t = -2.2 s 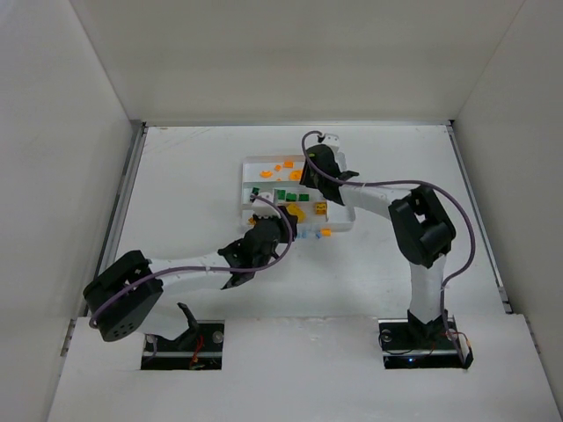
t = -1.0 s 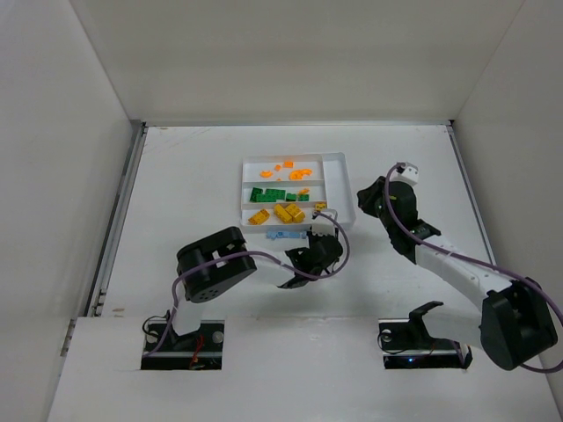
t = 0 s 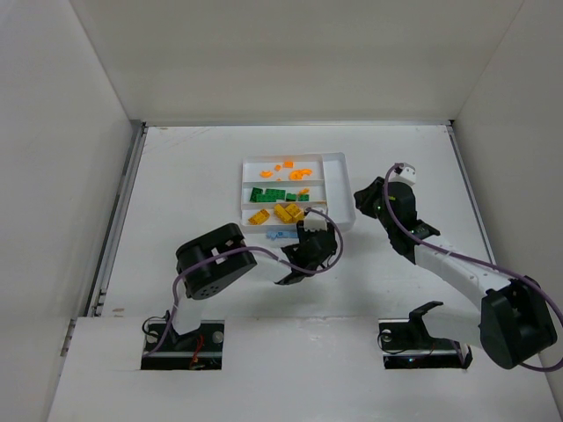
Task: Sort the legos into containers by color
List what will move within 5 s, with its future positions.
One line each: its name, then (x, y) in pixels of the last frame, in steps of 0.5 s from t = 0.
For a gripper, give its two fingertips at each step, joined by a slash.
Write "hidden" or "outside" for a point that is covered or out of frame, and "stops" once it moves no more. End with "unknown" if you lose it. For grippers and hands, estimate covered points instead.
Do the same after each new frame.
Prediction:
robot's left gripper: (316, 234)/(332, 235) (323, 232)/(336, 233) (326, 232)/(335, 233) (316, 206)/(326, 206) (270, 166)/(278, 164) (266, 167)/(279, 164) (262, 193)/(271, 192) (259, 222)/(268, 221) (263, 229)/(273, 229) stops
robot's right gripper: (356, 193)/(360, 194) (356, 193)/(360, 194) (355, 192)/(361, 194) (354, 191)/(361, 194) (350, 195)/(357, 198) (339, 200)/(346, 202) (304, 223)/(311, 223) (302, 243)/(313, 241) (301, 236)/(308, 236) (304, 234)/(306, 234) (323, 207)/(325, 208)

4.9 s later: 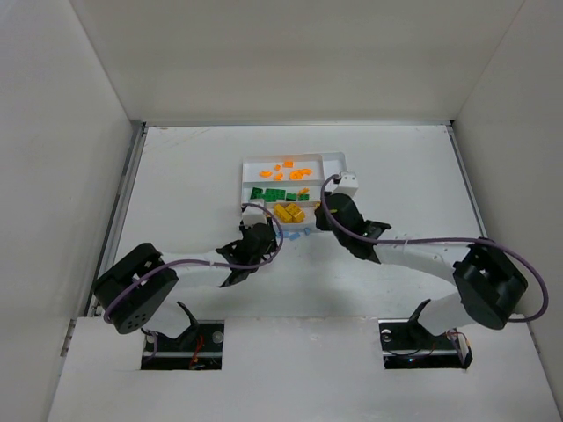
small light blue lego: (307, 231) (307, 231) (307, 231) (307, 231) (307, 231) (307, 231) hidden hidden hidden (331, 214) hidden
robot's left gripper: (264, 233)/(274, 233) (263, 233)/(273, 233) (266, 232)/(273, 232) (265, 231)/(270, 230) (262, 231)/(266, 230) (261, 232)/(267, 231) (263, 231)/(266, 231) (262, 229)/(265, 228) (276, 220)/(279, 220) (304, 208)/(307, 208) (333, 199)/(336, 199)
robot's right gripper: (318, 210)/(320, 211) (334, 202)/(341, 203) (321, 212)/(328, 213) (318, 224)/(325, 224) (317, 224)/(324, 225) (309, 235)/(319, 235) (302, 233)/(311, 233) (304, 231)/(307, 231) (315, 211)/(317, 211) (335, 202)/(343, 204) (362, 207)/(368, 209)

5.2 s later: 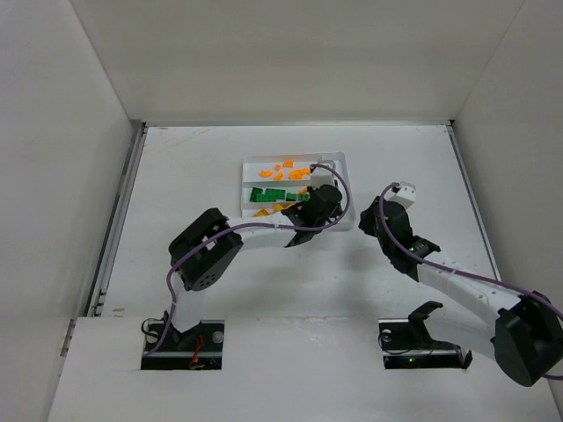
robot's left gripper: (334, 198)/(339, 198) (301, 216)/(308, 217) (268, 237)/(277, 237) (267, 237)/(274, 237) (269, 234)/(276, 234) (264, 237)/(269, 237) (246, 230)/(250, 229) (239, 228)/(243, 227) (239, 227)/(243, 226) (260, 222)/(264, 221) (295, 211)/(299, 211)
robot's right gripper: (363, 212)/(369, 214) (344, 223)/(347, 224) (310, 238)/(316, 238) (298, 246)/(306, 245) (290, 243)/(304, 240) (290, 239)/(304, 236) (288, 235)/(301, 232) (288, 236)/(302, 233) (296, 239)/(304, 237) (328, 208)/(337, 208) (338, 201)/(351, 203)

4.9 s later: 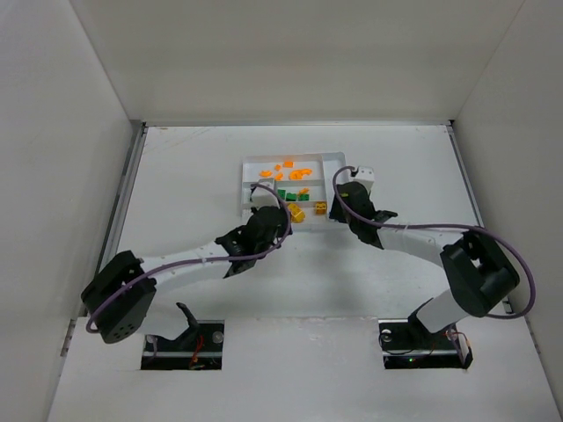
robot's left gripper: (285, 214)/(290, 213) (324, 201)/(328, 202) (329, 191)/(340, 192) (276, 234)/(284, 235) (273, 241)/(280, 241) (277, 235)/(284, 235) (277, 233)/(284, 233) (276, 231)/(281, 231) (257, 234)/(262, 233) (251, 239)/(256, 238) (251, 240)/(255, 239)
robot's right gripper: (335, 206)/(349, 208) (369, 206)/(376, 209) (365, 213)/(372, 216) (334, 223)/(337, 223) (330, 224)/(334, 224) (329, 225)/(333, 225) (323, 226)/(329, 226) (318, 227)/(326, 227) (291, 238)/(303, 236) (284, 231)/(294, 229) (282, 235)/(292, 233)

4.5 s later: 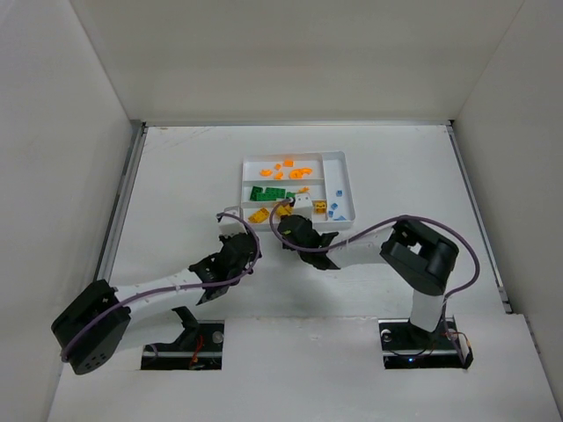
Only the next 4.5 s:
robot's left gripper: (251, 238)/(257, 237) (250, 239)/(255, 239) (252, 242)/(257, 241) (253, 241)/(258, 240) (253, 240)/(257, 239) (258, 237)/(263, 236) (272, 229)/(277, 229) (316, 204)/(322, 204) (324, 185)/(345, 187) (240, 195)/(273, 189)
robot's right gripper: (286, 233)/(296, 231) (281, 230)/(287, 229) (297, 244)/(312, 241) (299, 256)/(308, 254) (301, 259)/(305, 258) (319, 224)/(323, 224) (337, 196)/(349, 199) (377, 210)/(380, 211) (373, 219)/(378, 221) (368, 216)/(381, 222)

